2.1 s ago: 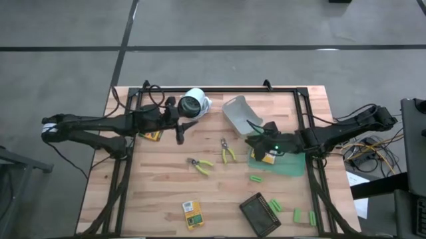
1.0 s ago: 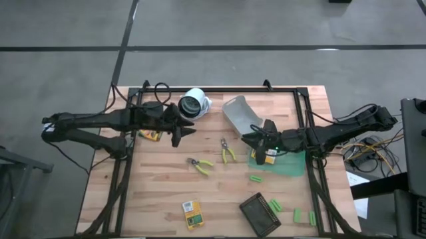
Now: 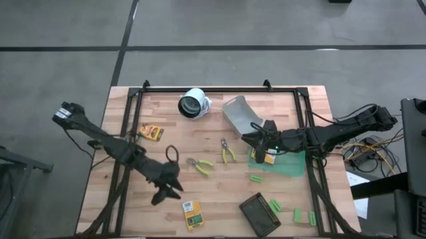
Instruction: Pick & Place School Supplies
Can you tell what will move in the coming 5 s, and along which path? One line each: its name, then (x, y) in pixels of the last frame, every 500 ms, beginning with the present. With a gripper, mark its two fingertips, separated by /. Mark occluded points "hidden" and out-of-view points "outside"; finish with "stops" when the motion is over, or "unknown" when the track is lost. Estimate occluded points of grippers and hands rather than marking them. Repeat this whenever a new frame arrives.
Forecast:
yellow crayon box: (193, 215) (193, 215) (193, 215) (195, 208) (192, 196) (188, 184) (186, 177) stops
robot's left gripper: (182, 190)/(180, 197) (194, 205)/(193, 212) (191, 208)/(191, 216) (192, 199)/(192, 206) (191, 184)/(191, 192) (187, 167)/(187, 174) (181, 172)/(182, 180) (173, 184)/(177, 189) (173, 183)/(176, 190) (169, 190)/(169, 199) (165, 190)/(168, 197)

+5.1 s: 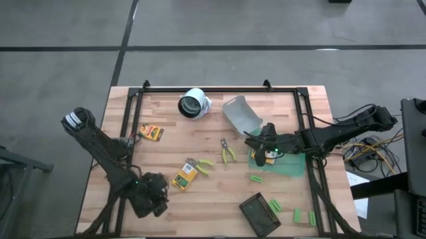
robot's left gripper: (164, 193)/(168, 199) (166, 185)/(169, 189) (167, 185)/(168, 188) (167, 184)/(168, 187) (166, 183)/(168, 185) (166, 179)/(168, 181) (168, 179)/(170, 182) (171, 180)/(175, 183) (173, 183)/(176, 186) stops

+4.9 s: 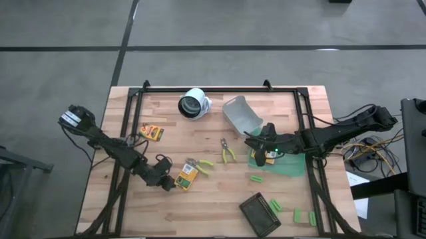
yellow crayon box: (186, 177) (187, 177) (187, 177) (187, 176) (189, 171) (200, 158) (214, 144) (226, 134) (230, 130) stops
robot's left gripper: (173, 185)/(174, 186) (173, 186)/(173, 186) (176, 186)/(176, 186) (179, 182)/(179, 182) (184, 177)/(184, 177) (194, 166)/(194, 166) (212, 150)/(212, 150) (223, 140)/(223, 140) (223, 133)/(223, 133) (227, 139)/(227, 139) (227, 136)/(227, 136)

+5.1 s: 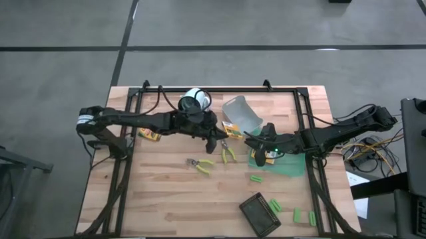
robot's right gripper: (245, 142)/(245, 140) (245, 142)/(245, 140) (245, 142)/(245, 140) (245, 142)/(245, 140) (245, 142)/(245, 140) (244, 141)/(245, 139) (244, 135)/(245, 134) (244, 136)/(245, 134) (240, 141)/(244, 136) (238, 140)/(240, 134) (236, 136)/(238, 131)

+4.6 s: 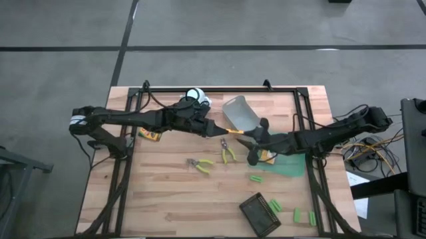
yellow crayon box: (234, 131) (235, 131) (235, 132) (235, 132) (235, 133) (235, 132) (235, 131) (236, 131) (243, 131) (263, 133) (274, 141)
robot's left gripper: (227, 132)/(227, 132) (228, 131)/(228, 131) (228, 132)/(228, 132) (228, 132)/(228, 132) (227, 133)/(227, 134) (226, 133)/(228, 134) (226, 133)/(228, 134) (225, 135)/(228, 136) (221, 134)/(223, 138) (205, 128)/(206, 135) (202, 120)/(203, 128)
robot's right gripper: (237, 139)/(239, 133) (236, 136)/(237, 130) (235, 135)/(236, 131) (235, 134)/(236, 133) (235, 134)/(236, 133) (235, 134)/(236, 133) (235, 134)/(236, 133) (235, 134)/(236, 133) (243, 133)/(244, 132) (269, 134)/(269, 133) (274, 147)/(275, 146)

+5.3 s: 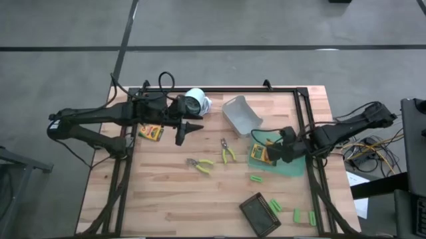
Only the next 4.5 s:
robot's left gripper: (202, 118)/(203, 126) (201, 115)/(203, 124) (201, 115)/(203, 124) (201, 115)/(203, 123) (201, 114)/(203, 123) (185, 115)/(190, 120) (155, 113)/(163, 114) (146, 125)/(154, 125) (147, 130)/(155, 130) (150, 135)/(157, 135)
robot's right gripper: (273, 150)/(273, 150) (274, 152)/(275, 152) (274, 153)/(277, 153) (276, 152)/(281, 152) (267, 140)/(271, 139) (252, 139)/(255, 136) (247, 139)/(250, 137) stops

